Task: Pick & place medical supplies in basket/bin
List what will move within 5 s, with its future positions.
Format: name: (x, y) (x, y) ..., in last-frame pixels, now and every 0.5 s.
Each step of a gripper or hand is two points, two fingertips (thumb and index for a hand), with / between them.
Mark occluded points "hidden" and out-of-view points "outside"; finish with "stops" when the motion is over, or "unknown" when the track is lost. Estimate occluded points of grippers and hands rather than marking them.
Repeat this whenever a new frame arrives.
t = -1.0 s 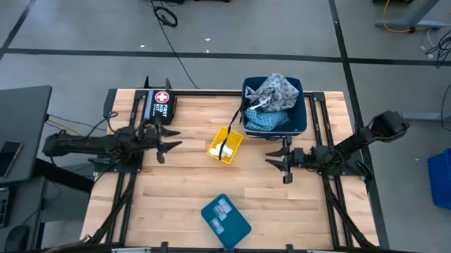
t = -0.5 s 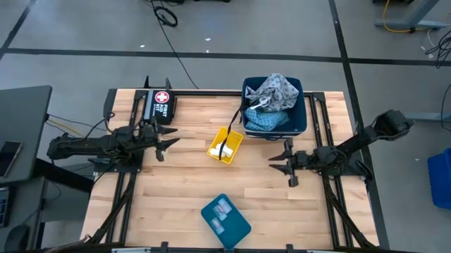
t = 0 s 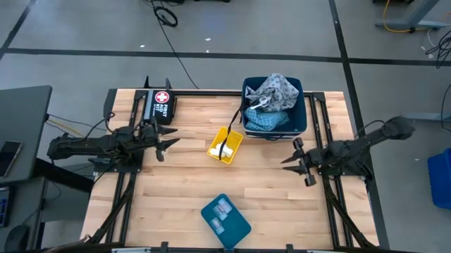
robot's left gripper: (178, 131)/(179, 138) (176, 129)/(177, 136) (171, 122)/(173, 128) (176, 131)/(177, 137) (178, 138)/(178, 145) (178, 137)/(178, 144) (178, 135)/(178, 142) stops
robot's right gripper: (282, 168)/(281, 163) (287, 166)/(286, 161) (287, 163)/(286, 158) (287, 163)/(286, 158) (287, 164)/(285, 159) (285, 159)/(285, 154) (283, 151)/(284, 147) (279, 155)/(280, 151) stops

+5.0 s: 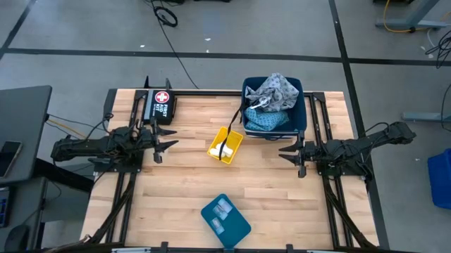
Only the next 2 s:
human hand: outside outside (0, 252)/(4, 246) (0, 251)/(6, 240) (0, 250)/(8, 235)

